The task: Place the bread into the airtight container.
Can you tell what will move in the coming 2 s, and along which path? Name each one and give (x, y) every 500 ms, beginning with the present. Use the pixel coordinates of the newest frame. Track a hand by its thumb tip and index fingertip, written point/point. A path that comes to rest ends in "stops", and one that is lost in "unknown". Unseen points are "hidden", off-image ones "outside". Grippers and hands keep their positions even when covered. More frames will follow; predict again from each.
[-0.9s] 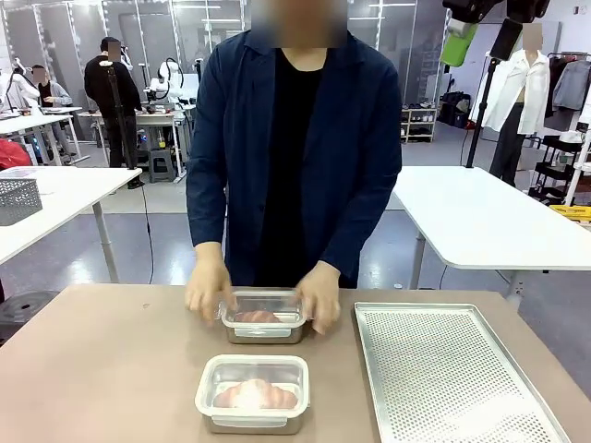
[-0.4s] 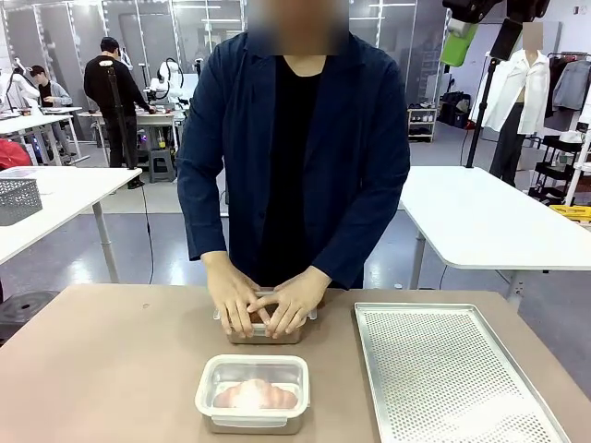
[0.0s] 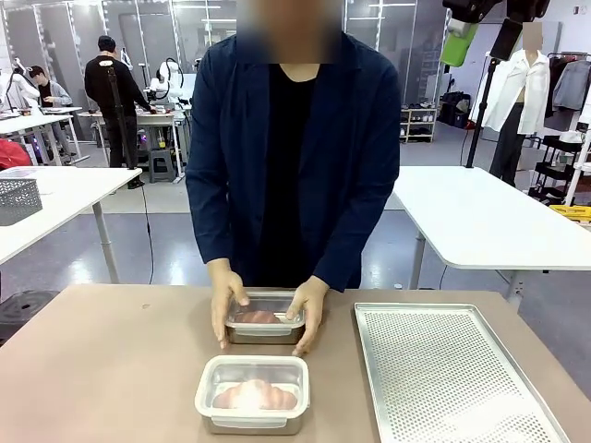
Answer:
human hand on the left: (246, 304)/(223, 344) (215, 281)/(215, 300) (213, 274)/(208, 282) (239, 280)/(231, 285) (255, 269)/(251, 276)
human hand on the right: (289, 317)/(296, 353) (338, 257)/(347, 290) (340, 234)/(341, 238) (358, 279)/(364, 287) (347, 276)/(349, 282)

